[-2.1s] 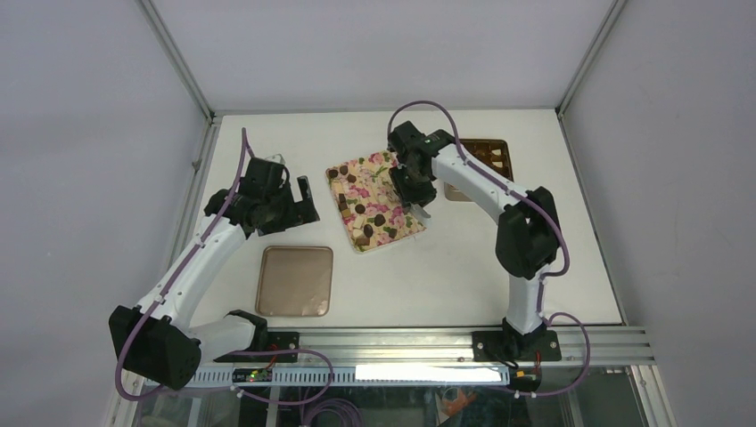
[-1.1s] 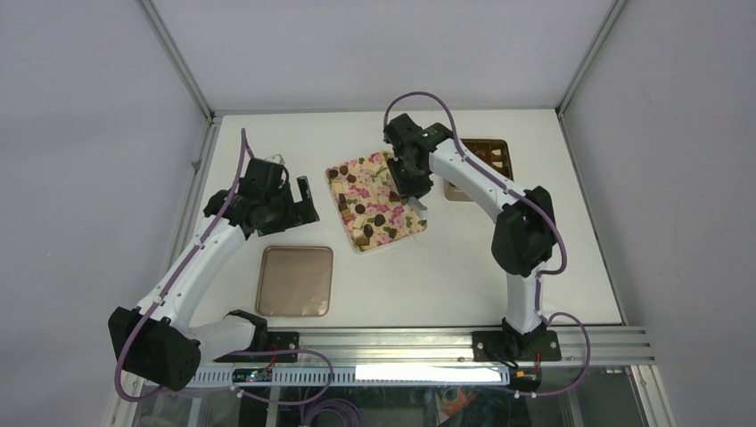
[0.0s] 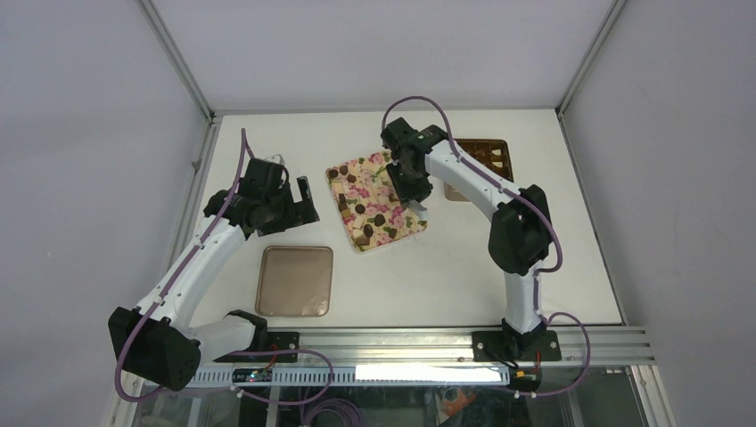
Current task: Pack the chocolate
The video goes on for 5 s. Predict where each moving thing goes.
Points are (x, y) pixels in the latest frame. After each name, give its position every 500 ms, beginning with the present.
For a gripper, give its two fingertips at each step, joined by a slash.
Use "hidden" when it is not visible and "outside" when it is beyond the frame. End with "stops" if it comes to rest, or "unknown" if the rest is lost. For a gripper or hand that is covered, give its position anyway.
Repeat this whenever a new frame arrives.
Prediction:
metal tongs: (410, 196) (409, 196) (420, 183) (451, 172) (485, 164) (496, 167) (494, 168) (490, 171) (456, 192) (429, 208) (420, 211)
robot's right gripper: (405, 207)/(414, 204) (405, 207)/(414, 204) (410, 196)/(419, 194) (441, 181)/(450, 181) (482, 169)/(491, 170) (489, 174)/(498, 176) (487, 174)/(495, 175) (485, 174)/(496, 176) (467, 175)/(476, 176) (423, 217)/(433, 214) (414, 218)/(425, 213)

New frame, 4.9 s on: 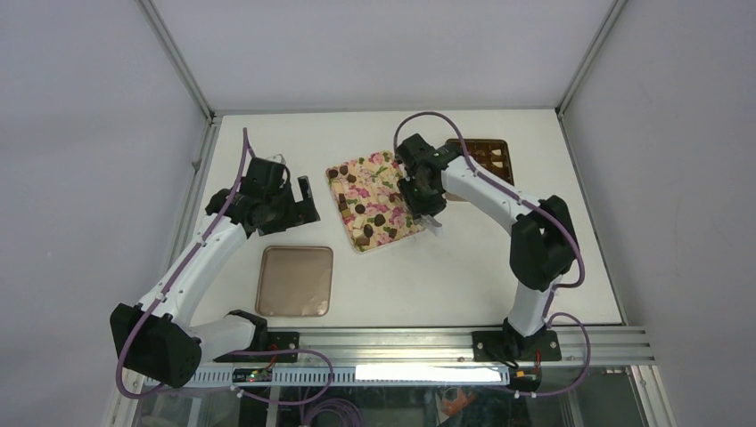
metal tongs: (422, 212) (416, 206) (439, 191) (463, 175) (498, 178) (497, 181) (495, 181) (464, 187) (414, 216) (405, 222) (403, 221)
brown square chocolate: (396, 197) hidden hidden hidden hidden hidden hidden hidden (500, 173) stops
robot's right gripper: (416, 222)/(427, 217) (411, 211)/(422, 207) (413, 211)/(421, 207) (442, 181)/(451, 180) (492, 188)/(501, 189) (488, 191)/(497, 193) (486, 190)/(496, 192) (448, 183)/(457, 182) (408, 227)/(418, 223) (397, 225)/(408, 220) (398, 225)/(409, 219)

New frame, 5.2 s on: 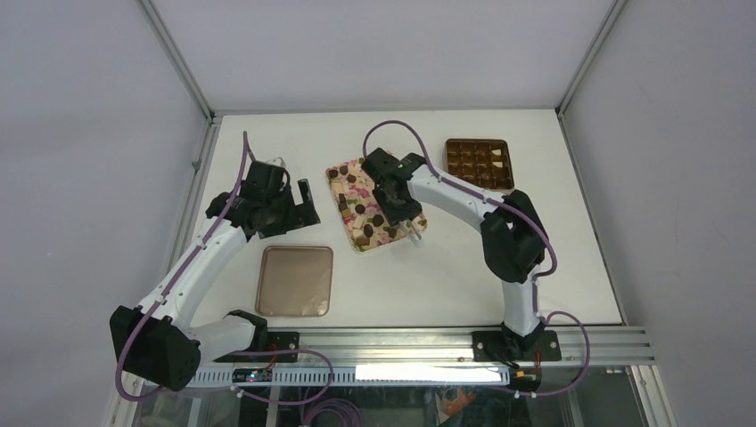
metal tongs: (403, 221) (402, 217) (407, 208) (454, 195) (483, 190) (496, 193) (496, 197) (496, 198) (494, 197) (464, 211) (434, 224)
robot's right gripper: (397, 225)/(408, 220) (396, 222)/(405, 218) (401, 210)/(410, 206) (431, 199)/(442, 197) (488, 197)/(499, 198) (488, 199)/(499, 201) (488, 204)/(499, 206) (489, 204)/(500, 206) (490, 203)/(502, 205) (490, 198)/(503, 200) (432, 213)/(444, 210)

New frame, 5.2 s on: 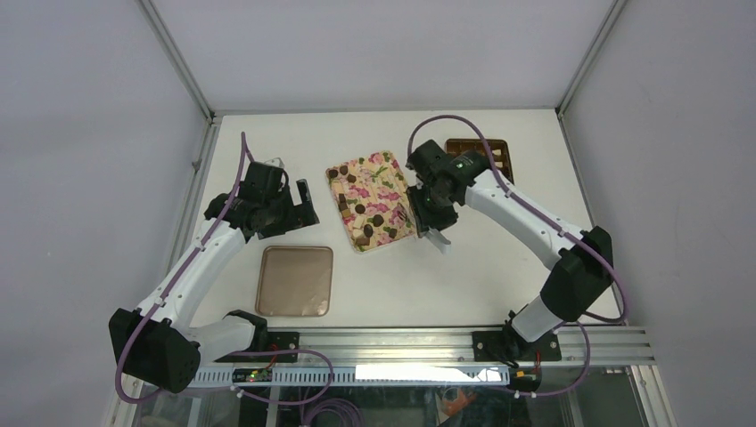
metal tongs: (424, 229) (415, 239) (406, 246) (406, 247) (406, 246) (407, 241) (418, 222) (478, 166) (477, 161) (476, 160) (462, 167)
robot's right gripper: (421, 235)/(433, 232) (406, 251)/(419, 250) (400, 254)/(412, 252) (405, 252)/(414, 249) (403, 251)/(412, 248) (404, 249)/(413, 247) (411, 225)/(420, 223) (472, 168)/(481, 169) stops

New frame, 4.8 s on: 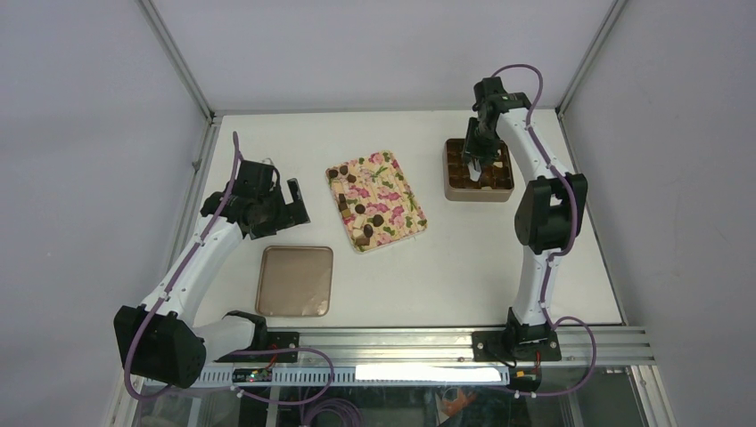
metal tongs: (475, 160) (444, 176) (422, 197) (406, 222) (397, 234) (400, 230) (419, 210) (446, 193) (472, 175) (477, 171) (456, 180)
robot's right gripper: (468, 164)/(478, 166) (455, 168)/(464, 169) (405, 235)/(415, 232) (397, 248)/(410, 242) (392, 242)/(403, 237) (396, 239)/(406, 233) (415, 214)/(426, 211) (468, 176)/(479, 177) stops

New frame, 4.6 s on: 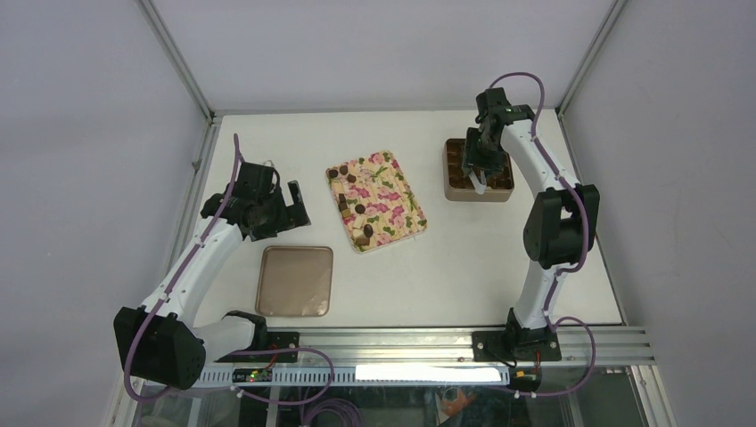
metal tongs: (476, 171) (449, 183) (420, 205) (395, 232) (390, 236) (398, 228) (412, 208) (450, 188) (479, 179) (482, 178) (423, 200)
robot's right gripper: (467, 174)/(483, 177) (469, 170)/(478, 172) (411, 218)/(419, 216) (391, 237)/(402, 232) (385, 246)/(396, 242) (390, 245)/(399, 241) (405, 219)/(415, 217) (471, 185)/(481, 187) (474, 185)/(484, 187) (473, 183)/(485, 186) (423, 195)/(433, 194)

